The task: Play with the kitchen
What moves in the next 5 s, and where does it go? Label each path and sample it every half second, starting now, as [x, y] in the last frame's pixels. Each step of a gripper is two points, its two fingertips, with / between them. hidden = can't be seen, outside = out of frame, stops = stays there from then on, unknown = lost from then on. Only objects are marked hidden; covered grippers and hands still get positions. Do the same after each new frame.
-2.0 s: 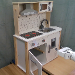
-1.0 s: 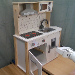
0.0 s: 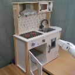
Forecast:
gripper: [59, 39]/[64, 40] [60, 31]/[65, 35] [59, 26]/[64, 31] [58, 24]/[62, 29] [56, 23]/[60, 28] [54, 21]/[57, 27] [51, 18]/[54, 25] [49, 17]/[52, 23] [48, 17]/[50, 24] [47, 19]/[48, 25] [47, 21]/[47, 26]

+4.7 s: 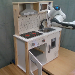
small silver pot: [46, 31] [46, 31] [46, 31] [46, 31] [46, 31] [46, 31] [46, 31] [46, 31] [46, 30] [45, 29] [45, 28]
gripper: [46, 20]/[47, 25] [47, 21]/[47, 26] [46, 23]/[46, 28] [48, 25]/[47, 29] [49, 27]/[49, 31] [49, 28]/[49, 31] [48, 28]/[47, 31] [46, 29]/[46, 32] [46, 30]/[46, 33] [45, 31]/[45, 31] [45, 29]/[45, 29]

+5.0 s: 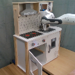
small silver pot: [45, 28] [44, 27] [40, 27] [36, 29] [33, 30] [31, 30] [29, 30] [27, 33] [27, 33] stops
gripper: [45, 29]/[45, 29] [44, 28]/[44, 28] [41, 29]/[41, 29] [38, 30]/[38, 30] [35, 31]/[35, 31] [33, 31]/[33, 31] [31, 32]/[31, 32] [29, 34]/[29, 34] [29, 34]/[29, 34] [28, 31]/[30, 34] [28, 27]/[30, 31]

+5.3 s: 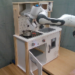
gripper: [28, 27]/[31, 31] [28, 26]/[32, 32] [29, 26]/[33, 31] [30, 24]/[34, 30] [31, 22]/[35, 28] [32, 21]/[37, 27] [34, 20]/[39, 25] [35, 19]/[41, 25] [36, 22]/[42, 26] [36, 24]/[43, 28] [37, 27]/[43, 30]

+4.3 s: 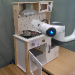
gripper: [36, 23]/[42, 28] [36, 26]/[43, 29] [37, 28]/[44, 31] [38, 30]/[45, 32] [40, 33]/[47, 34] [43, 35]/[49, 36] [45, 37]/[51, 38] [47, 39]/[53, 38] [50, 42]/[55, 41] [50, 46]/[55, 45] [50, 48]/[53, 47]

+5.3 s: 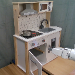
gripper: [49, 48]/[52, 48] [48, 50]/[50, 49] [46, 52]/[48, 52] [45, 55]/[46, 55] [44, 59]/[45, 60] [45, 63]/[45, 64] [46, 65]/[45, 68] [44, 68]/[44, 72] [43, 72]/outside outside outside

